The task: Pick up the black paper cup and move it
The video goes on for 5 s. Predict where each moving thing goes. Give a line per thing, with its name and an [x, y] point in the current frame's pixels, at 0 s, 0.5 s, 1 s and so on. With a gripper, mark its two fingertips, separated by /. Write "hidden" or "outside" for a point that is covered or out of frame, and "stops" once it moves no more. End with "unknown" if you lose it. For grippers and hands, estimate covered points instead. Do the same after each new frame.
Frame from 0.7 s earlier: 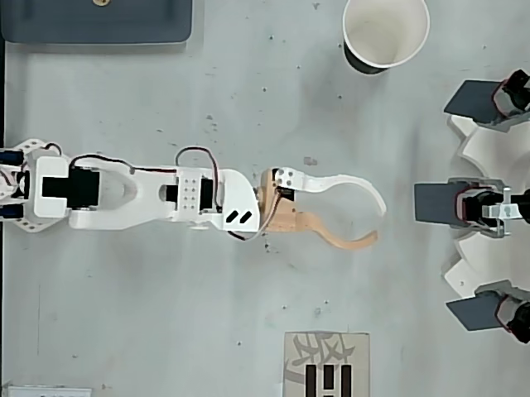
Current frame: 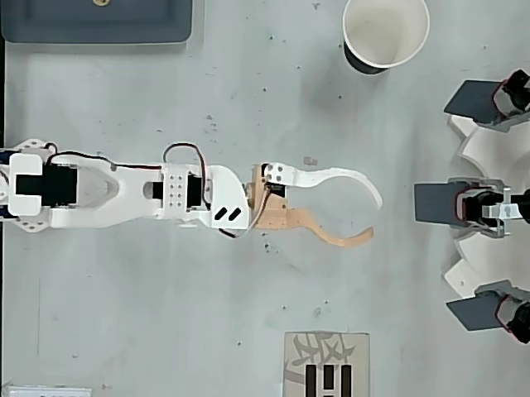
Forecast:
gripper: [351, 204]/[351, 202] [350, 214]/[350, 212] [355, 215]/[355, 213] [352, 214]/[352, 213] [314, 212]/[314, 209] [290, 202]/[290, 186] [272, 171]/[268, 132] [281, 139]/[268, 76] [314, 117]/[296, 48] [339, 87]/[317, 21] [374, 67]/[352, 1]

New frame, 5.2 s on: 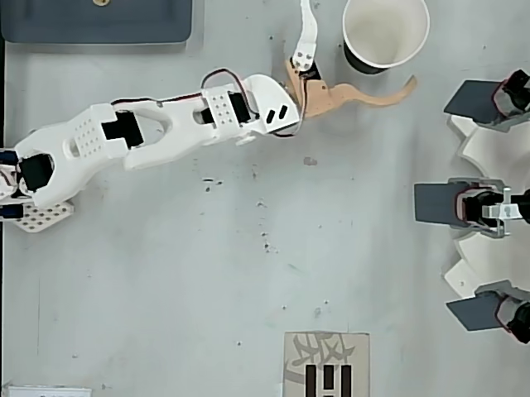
black paper cup with white interior: [384, 29] [384, 29] [384, 29] [384, 29] [390, 40] [384, 42] [363, 67] [338, 104] [315, 154] [328, 178] [351, 189]
gripper: [382, 62]/outside [393, 57]/outside [395, 48]/outside [395, 43]/[383, 10] [393, 44]/[389, 31] [386, 40]/[382, 28] [362, 74]/[359, 63] [336, 108]/[333, 96] [314, 156]/[313, 145] [320, 182]/[320, 172] [352, 191]/[352, 180]

